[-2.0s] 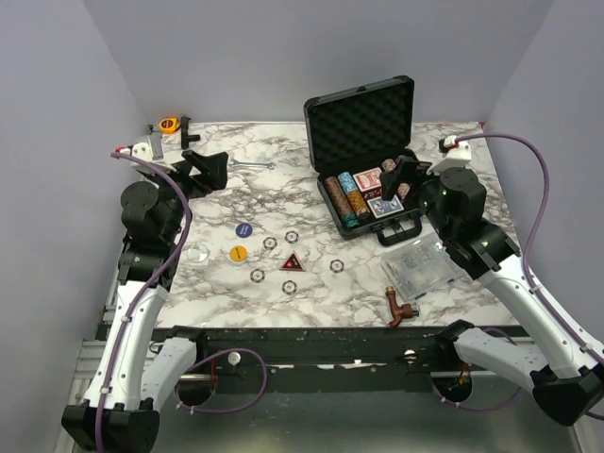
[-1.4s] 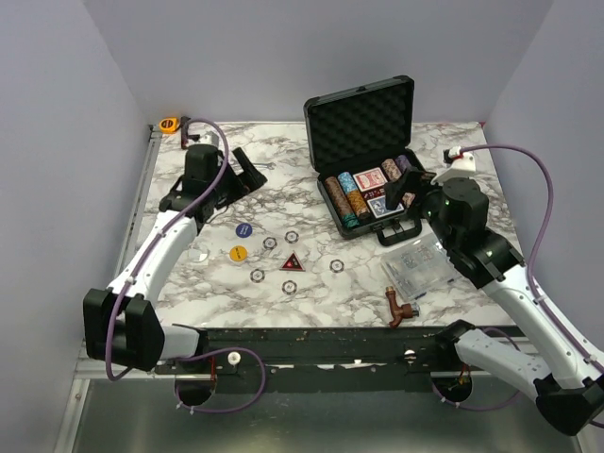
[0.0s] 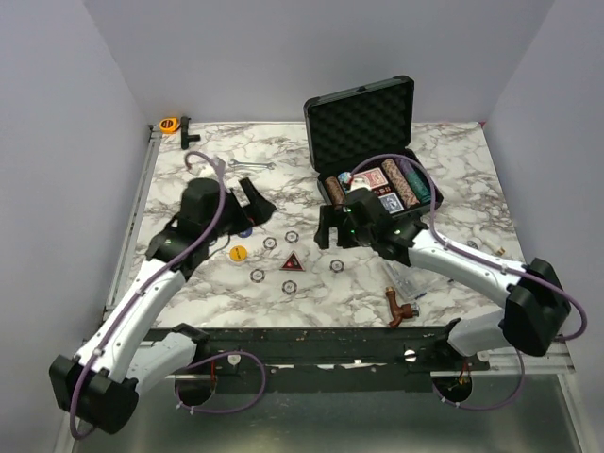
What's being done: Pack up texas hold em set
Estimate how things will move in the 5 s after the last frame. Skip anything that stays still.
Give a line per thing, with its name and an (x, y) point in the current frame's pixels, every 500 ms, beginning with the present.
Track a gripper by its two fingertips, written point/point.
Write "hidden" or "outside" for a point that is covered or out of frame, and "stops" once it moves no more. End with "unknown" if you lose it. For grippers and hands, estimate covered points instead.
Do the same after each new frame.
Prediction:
robot's left gripper: (247, 217)/(276, 207) (203, 168)/(238, 162) (194, 181)/(230, 173) (193, 180)/(230, 173) (193, 181)/(230, 173) (196, 180)/(232, 173) (199, 180)/(234, 173) (215, 162)/(248, 155) (214, 159)/(248, 154) (211, 166)/(246, 162) (211, 165)/(246, 161)
robot's right gripper: (316, 237)/(346, 234) (283, 263)/(312, 251) (274, 269)/(301, 254) (276, 269)/(299, 256) (277, 267)/(298, 255) (278, 268)/(298, 257) (279, 267)/(296, 258) (283, 269)/(300, 259) (287, 265)/(304, 257) (286, 272)/(308, 261) (288, 271)/(306, 262)

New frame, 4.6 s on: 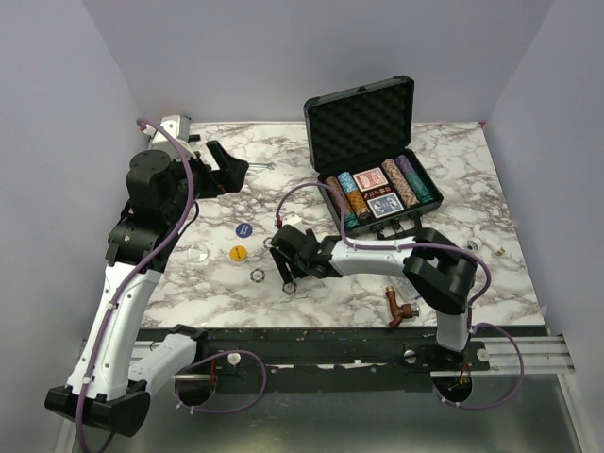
robot's left gripper: (211, 165)/(246, 162) (211, 165)/(246, 161) (212, 168)/(247, 164) (223, 169)/(256, 166) (225, 169)/(258, 166) (226, 169)/(259, 167) (226, 169)/(259, 167) (222, 172)/(256, 168) (212, 225)/(243, 214) (204, 256)/(230, 237) (190, 262)/(216, 243)
robot's right gripper: (286, 272)/(308, 261) (289, 271)/(306, 262) (304, 224)/(323, 220) (366, 163)/(384, 167) (364, 172)/(381, 175) (358, 172)/(381, 176) (357, 172)/(383, 175) (297, 258)/(321, 247) (304, 259)/(331, 249) (300, 266)/(325, 256) (307, 263)/(331, 252)

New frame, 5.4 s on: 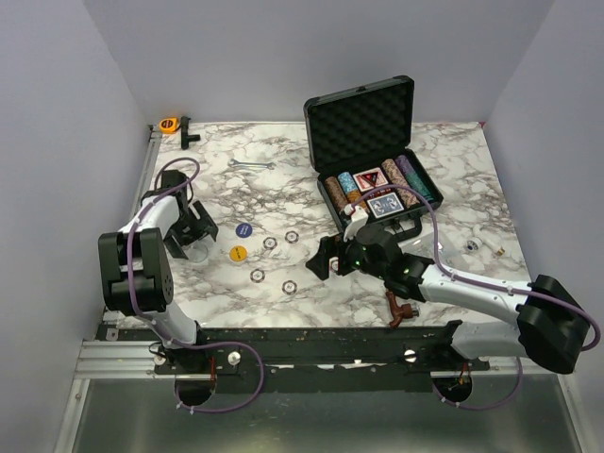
clear round dealer button: (197, 252) (197, 252) (197, 252) (197, 252) hidden hidden hidden hidden (382, 201) stops
robot's left gripper: (187, 256)/(213, 240) (184, 258)/(207, 246) (188, 260)/(207, 247) (194, 254)/(209, 245) (264, 194)/(283, 194) (314, 222)/(328, 235) (316, 223)/(329, 238) (313, 225)/(327, 239) (292, 203)/(321, 225) (275, 191)/(309, 209) (275, 191)/(309, 209)
robot's right gripper: (307, 262)/(332, 252) (308, 262)/(333, 252) (309, 262)/(334, 252) (313, 259)/(340, 250) (353, 220)/(376, 224) (340, 199)/(353, 205) (320, 219)/(328, 221) (316, 231)/(317, 231) (366, 199)/(367, 199) (396, 195)/(396, 195) (390, 196)/(392, 197)

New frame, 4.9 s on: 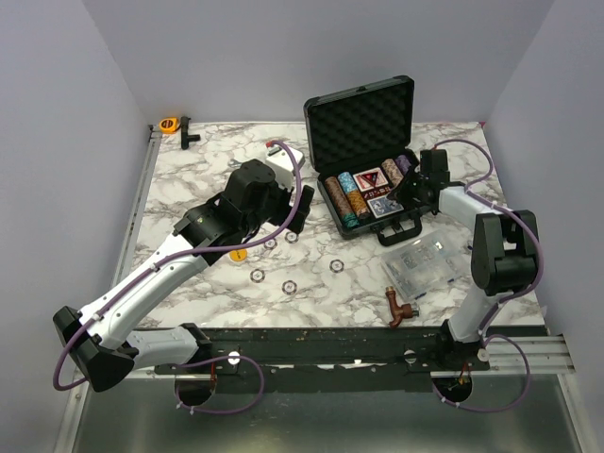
robot's left gripper: (275, 191)/(309, 209) (276, 192)/(309, 209) (276, 192)/(310, 210) (276, 192)/(310, 210) (273, 193)/(307, 206) (254, 206)/(286, 209) (234, 224)/(264, 222) (234, 228)/(261, 222) (209, 187)/(242, 178) (195, 173)/(231, 165) (204, 174)/(239, 168)
robot's right gripper: (390, 197)/(392, 198) (389, 195)/(396, 199) (389, 197)/(400, 204) (391, 194)/(409, 204) (320, 256)/(341, 255) (324, 260)/(345, 257) (330, 258)/(354, 255) (323, 262)/(347, 259) (273, 241)/(294, 236) (229, 227)/(238, 224) (228, 231)/(234, 229)

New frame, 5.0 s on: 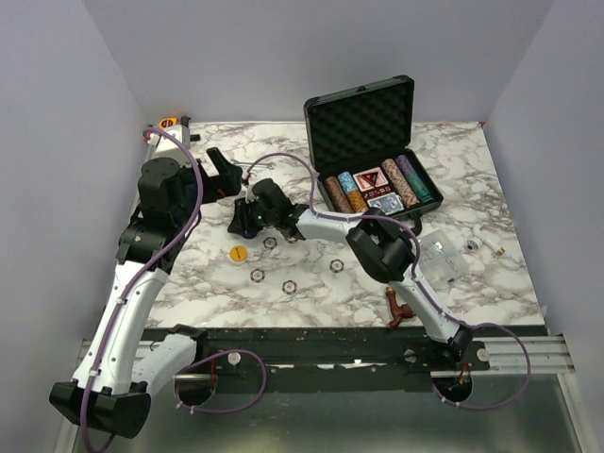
blue round blind button: (248, 230) (276, 233) hidden (277, 233) (277, 233) hidden hidden hidden hidden hidden hidden
yellow round blind button: (238, 253) (238, 253) (238, 253) hidden hidden hidden hidden (279, 264) (279, 264) (279, 264) (302, 250)
grey and white poker chip: (270, 243) (302, 267) stops
robot's left gripper: (205, 174)/(240, 168) (203, 174)/(237, 167) (194, 176)/(228, 166) (190, 174)/(225, 164) (190, 174)/(224, 163) (196, 175)/(229, 165) (202, 176)/(234, 166) stops
robot's right gripper: (230, 232)/(236, 229) (276, 255)/(285, 250) (231, 258)/(250, 243) (228, 263)/(243, 246) (231, 263)/(243, 251) (258, 262)/(268, 253) (275, 269)/(288, 259) (275, 272)/(289, 259) (275, 274)/(288, 261) (276, 274)/(287, 262) (278, 268)/(288, 259)

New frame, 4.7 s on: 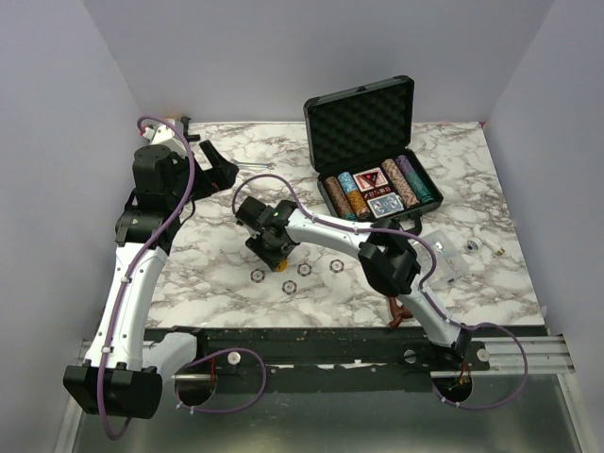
yellow round blind button: (279, 264) (317, 241) (354, 217) (378, 208) (379, 210) (378, 208) (374, 202) (374, 201) (375, 201) hidden hidden
robot's left gripper: (205, 176)/(236, 166) (205, 176)/(236, 166) (205, 176)/(237, 166) (207, 176)/(238, 166) (210, 176)/(241, 167) (212, 176)/(243, 167) (213, 176)/(243, 167) (213, 176)/(243, 167) (214, 176)/(244, 167) stops
robot's right gripper: (277, 273)/(286, 263) (286, 264)/(297, 256) (335, 215)/(348, 211) (373, 204)/(386, 203) (372, 208)/(385, 207) (372, 207)/(385, 207) (367, 196)/(380, 196) (367, 201)/(380, 200) (365, 201)/(387, 200) (364, 210)/(381, 209) (366, 221)/(371, 221)

